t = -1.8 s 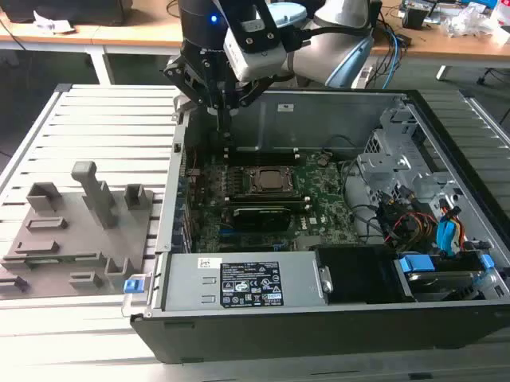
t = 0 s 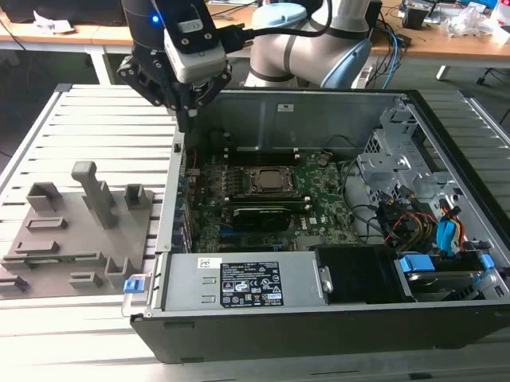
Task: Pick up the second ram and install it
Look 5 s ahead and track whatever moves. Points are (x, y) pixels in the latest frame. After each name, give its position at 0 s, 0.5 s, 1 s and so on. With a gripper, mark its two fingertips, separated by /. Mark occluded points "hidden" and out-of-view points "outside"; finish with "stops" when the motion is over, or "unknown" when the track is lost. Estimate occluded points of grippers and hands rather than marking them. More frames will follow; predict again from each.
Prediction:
gripper: (182, 130)/(182, 130) (172, 130)/(171, 130) (160, 131)/(160, 131) (146, 131)/(145, 131) (132, 131)/(132, 131) (119, 131)/(118, 131) (101, 132)/(100, 132) (88, 132)/(88, 132) (75, 132)/(74, 132) (49, 132)/(48, 132) (30, 133)/(29, 133)

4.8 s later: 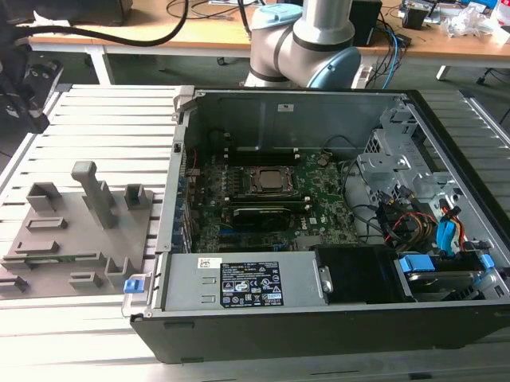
gripper: (39, 133)/(38, 133) (23, 133)/(23, 133) (23, 133)/(23, 133) (18, 140)/(18, 140) (11, 151)/(11, 151) (7, 158)/(7, 158) stops

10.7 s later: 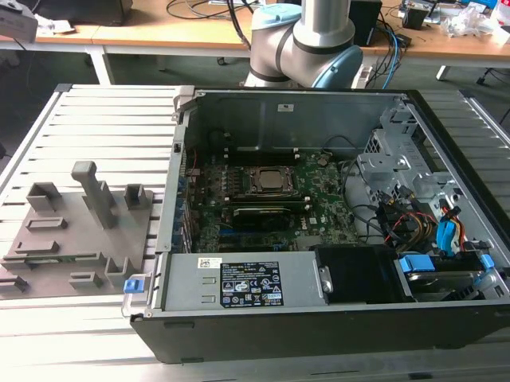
gripper: outside outside outside outside outside outside (0, 152)/outside (0, 157)/outside (3, 163)/outside (5, 166)/outside (5, 167)/outside

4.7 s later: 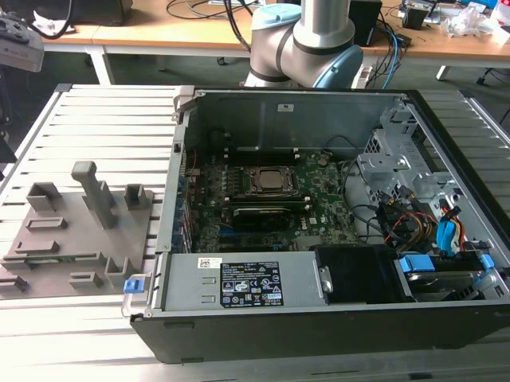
gripper: (5, 166)/outside (6, 169)/outside (7, 171)/outside (9, 173)/outside (11, 177)/(1, 193) (13, 180)/(3, 196) (15, 184)/(5, 200) (16, 188)/(7, 204) (18, 192)/(8, 208) (20, 199)/(11, 215) (20, 208)/(10, 224)

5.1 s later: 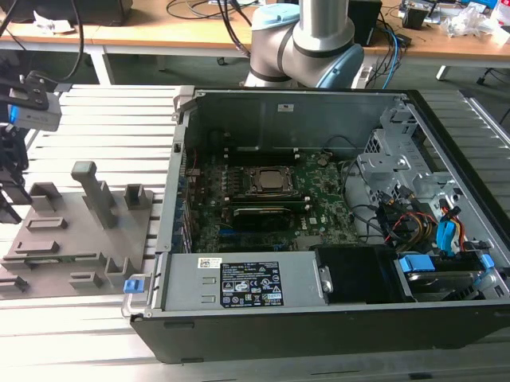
gripper: (21, 208)/(11, 225) (25, 211)/(15, 227) (26, 213)/(17, 230) (28, 215)/(19, 232) (29, 217)/(20, 233) (31, 219)/(22, 235) (32, 220)/(23, 237) (33, 222)/(24, 238) (34, 223)/(26, 240) stops

